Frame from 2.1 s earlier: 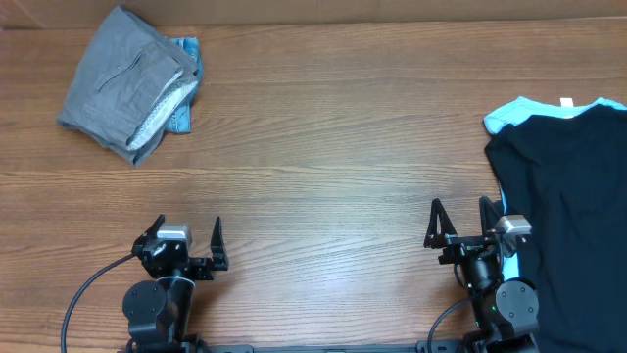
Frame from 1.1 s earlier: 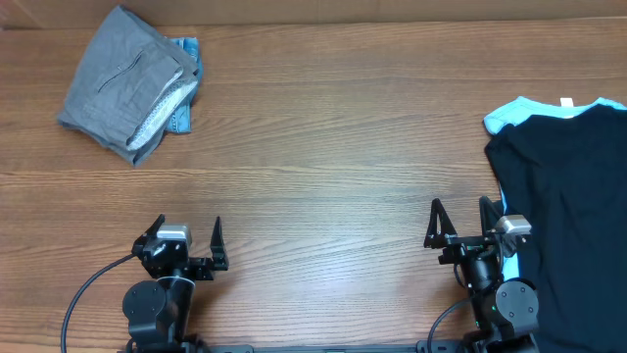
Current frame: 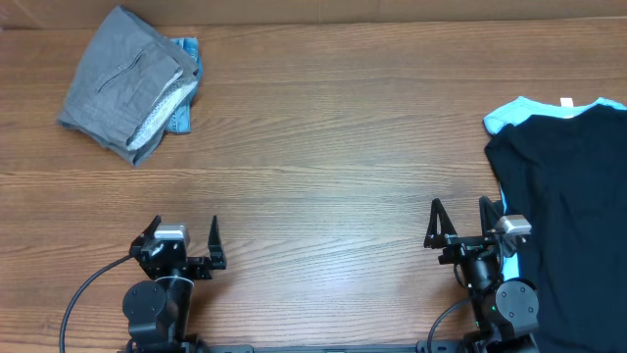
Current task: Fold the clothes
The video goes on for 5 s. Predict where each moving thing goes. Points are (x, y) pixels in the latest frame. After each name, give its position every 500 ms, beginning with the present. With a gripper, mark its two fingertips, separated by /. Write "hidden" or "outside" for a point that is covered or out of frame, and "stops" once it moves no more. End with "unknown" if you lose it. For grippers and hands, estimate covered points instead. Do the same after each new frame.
black T-shirt: (568, 227) (568, 227) (568, 227) (568, 227) (568, 227) (568, 227) (568, 227) (568, 227) (571, 226) (569, 222) (516, 222)
robot's left gripper: (160, 218)/(213, 217) (160, 218)/(213, 217) (160, 218)/(213, 217) (172, 214)/(223, 217) (164, 197)/(219, 201) (159, 142)/(213, 139) (179, 161)/(229, 163) (179, 161)/(230, 165) (179, 161)/(230, 165) (183, 155)/(228, 159) (145, 116)/(204, 126)
robot's right gripper: (436, 201)/(482, 200) (436, 201)/(482, 200) (436, 201)/(482, 200) (426, 206)/(470, 200) (417, 215)/(457, 209) (416, 159)/(466, 164) (500, 125)/(540, 152) (542, 156)/(569, 185) (540, 178)/(544, 182) (563, 92)/(563, 92) (314, 159)/(319, 157)

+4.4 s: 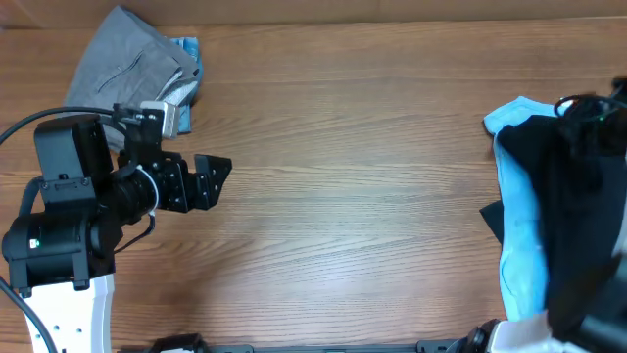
black T-shirt: (580, 222) (526, 222) (473, 222) (441, 222) (441, 222) (422, 218) (328, 201) (288, 205) stops
robot's left gripper: (181, 158)/(227, 162) (158, 119)/(212, 130) (130, 122)/(194, 129) (257, 100)/(304, 116) (304, 139)/(334, 148) (324, 162)/(325, 162) (183, 146)/(185, 146) (174, 139)/(193, 135) (188, 151)/(207, 150) (191, 147)/(209, 145) (190, 146)/(211, 144)
robot's right gripper: (563, 118)/(563, 118) (367, 120)/(368, 120) (303, 183)/(334, 173) (491, 119)/(529, 135) (491, 142)/(532, 159) (482, 144)/(523, 163) (475, 133)/(514, 154) (470, 130)/(496, 144) (480, 142)/(484, 145) (510, 156)/(513, 159) (467, 156)/(471, 159)

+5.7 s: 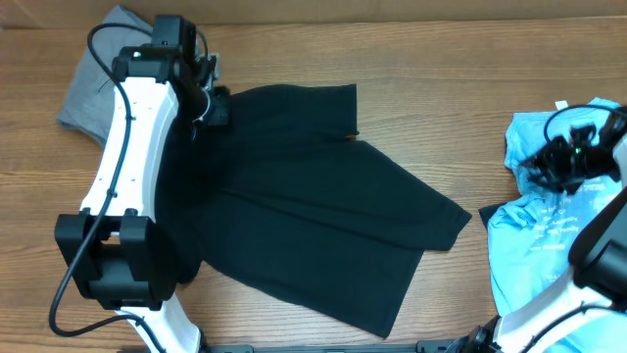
black T-shirt: (288, 205) (288, 203) (289, 202) (290, 198) (292, 194) (322, 180) (353, 167) stops
robot's left gripper: (217, 121)/(233, 119) (294, 107)/(295, 108) (284, 106)/(284, 106) (224, 81)/(229, 80) (217, 33)/(231, 33) (154, 26)/(194, 28) (139, 29)/(182, 30) (158, 125)/(195, 122) (214, 224)/(244, 222) (232, 256)/(232, 256) (213, 235)/(221, 234)
robot's right gripper: (518, 161)/(528, 174) (470, 144)/(483, 155) (464, 166)/(481, 175) (438, 184)/(460, 196) (429, 165)/(445, 175) (451, 157)/(451, 157) (486, 137)/(502, 150) (485, 141)/(508, 159) (459, 194)/(481, 215) (463, 211)/(484, 234) (471, 214)/(493, 240)

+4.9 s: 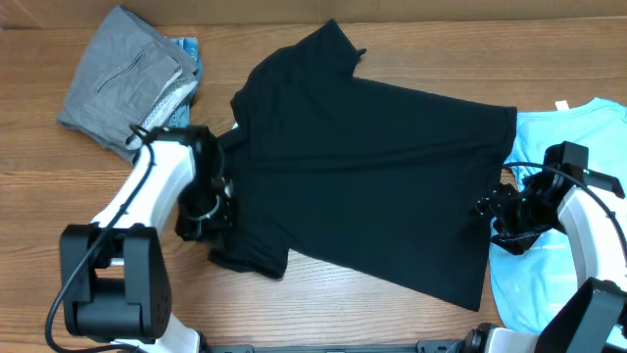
black T-shirt: (353, 167) (353, 167) (353, 167) (359, 163) (359, 163) (359, 162) (359, 160) (358, 153) (358, 145) (353, 147) (353, 147)
robot's left gripper: (224, 248)/(224, 248) (209, 261)/(236, 256) (225, 259)/(225, 259) (194, 214)/(195, 214) (194, 212)/(194, 212) (194, 209)/(194, 209) (192, 204)/(193, 204) (182, 211)/(182, 211) (193, 170)/(194, 170) (214, 146)/(214, 146) (215, 136)/(247, 138)
robot's right gripper: (470, 214)/(492, 239) (472, 215)/(494, 241) (472, 216)/(496, 243) (462, 254)/(477, 274) (458, 266)/(471, 285) (451, 285)/(461, 302) (459, 280)/(459, 280) (493, 252)/(493, 253) (496, 242)/(496, 242) (492, 217)/(493, 219) (480, 184)/(504, 215)

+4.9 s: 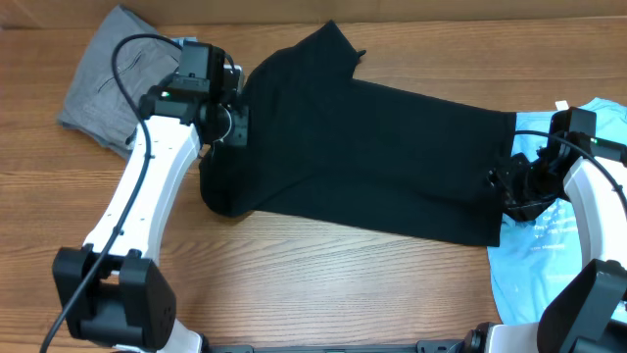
robot's left gripper: (221, 130)/(245, 131) (183, 179)/(223, 175) (212, 172)/(236, 170) (218, 143)/(236, 142) (228, 154)/(233, 153) (230, 156)/(233, 156) (226, 144)/(226, 144) (217, 107)/(237, 105) (209, 164)/(232, 164) (194, 159)/(215, 158) (191, 184)/(222, 181)
robot's right gripper: (482, 185)/(502, 210) (469, 219)/(499, 251) (456, 228)/(484, 257) stops

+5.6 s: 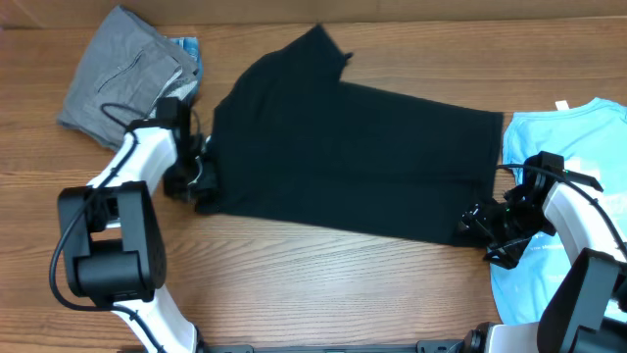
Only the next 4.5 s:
black T-shirt: (343, 150) (319, 160) (313, 167) (309, 172) stops
robot's left gripper: (204, 195)/(204, 195) (166, 216)/(176, 210) (161, 204)/(180, 194) (161, 192)/(179, 185) (175, 179)/(199, 173) stops
robot's right gripper: (456, 231)/(484, 259) (449, 230)/(472, 250) (439, 263)/(446, 268) (447, 214)/(469, 232) (438, 180)/(458, 194) (442, 198)/(445, 200) (460, 222)/(460, 222) (468, 234)/(470, 236) (468, 225)/(477, 235) (459, 234)/(486, 256)

